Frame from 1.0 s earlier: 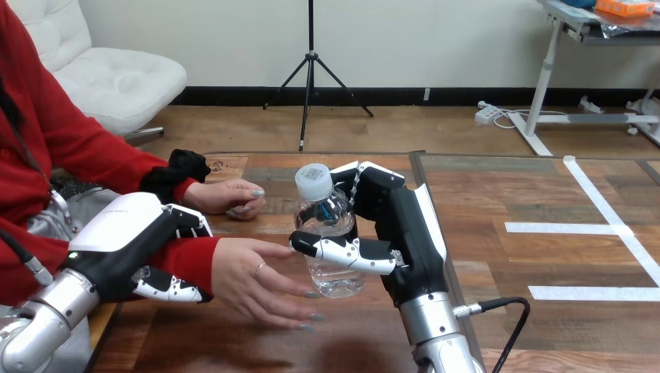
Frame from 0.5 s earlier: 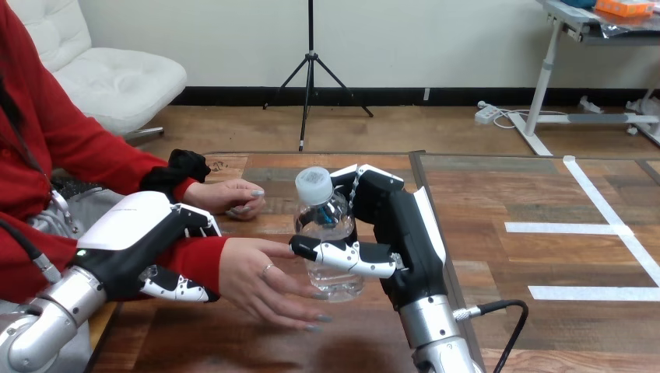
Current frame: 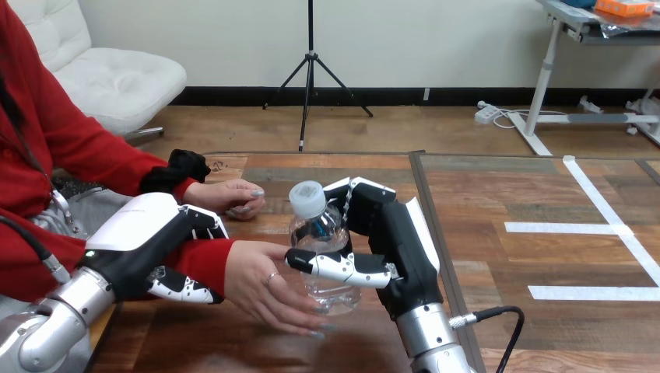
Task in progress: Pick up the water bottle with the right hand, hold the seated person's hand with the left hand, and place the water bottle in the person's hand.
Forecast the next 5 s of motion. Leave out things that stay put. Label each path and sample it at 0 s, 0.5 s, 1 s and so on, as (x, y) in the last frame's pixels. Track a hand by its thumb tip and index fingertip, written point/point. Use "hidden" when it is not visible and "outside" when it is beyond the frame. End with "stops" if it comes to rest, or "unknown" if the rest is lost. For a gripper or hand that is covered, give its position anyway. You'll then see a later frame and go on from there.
clear water bottle with white cap: (322, 250) (320, 259) (318, 268) (317, 269) (315, 271) (314, 272) (313, 273) (312, 274) (311, 274) stops
left robot hand: (221, 299)/(227, 240) (228, 297)/(235, 238) (236, 295)/(243, 236) (239, 298)/(247, 239) (241, 301)/(251, 241) (244, 303)/(254, 243) stops
right robot hand: (286, 257)/(299, 224) (283, 266)/(295, 232) (280, 275)/(291, 240) (280, 278)/(291, 241) (279, 282)/(291, 242) (278, 285)/(291, 243) (277, 286)/(289, 245) (276, 287)/(289, 245) (275, 287)/(289, 245) (274, 291)/(285, 248) (273, 293)/(285, 249)
human hand (nearer, wearing a ring) on the left: (301, 254)/(328, 307) (303, 258)/(332, 308) (305, 262)/(335, 308) (305, 264)/(338, 310) (305, 267)/(341, 311) (305, 269)/(343, 312) stops

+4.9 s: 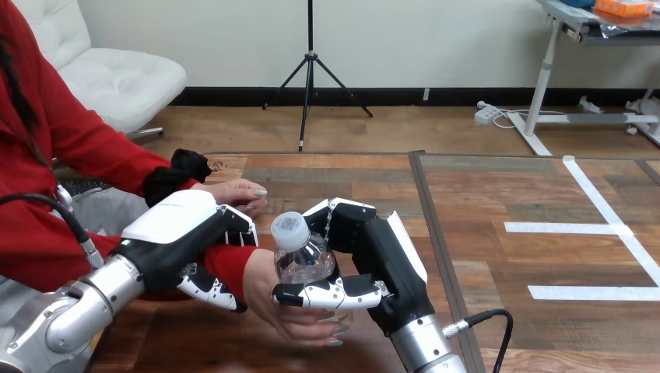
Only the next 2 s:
clear water bottle with white cap: (308, 278) (308, 278) (308, 278) (310, 273) (313, 264)
left robot hand: (244, 308)/(257, 247) (244, 309)/(257, 248) (245, 310)/(258, 249) (247, 311)/(263, 248) (250, 313)/(272, 246)
right robot hand: (273, 293)/(285, 249) (273, 293)/(285, 249) (273, 293)/(285, 249) (271, 296)/(280, 244) (268, 301)/(272, 234)

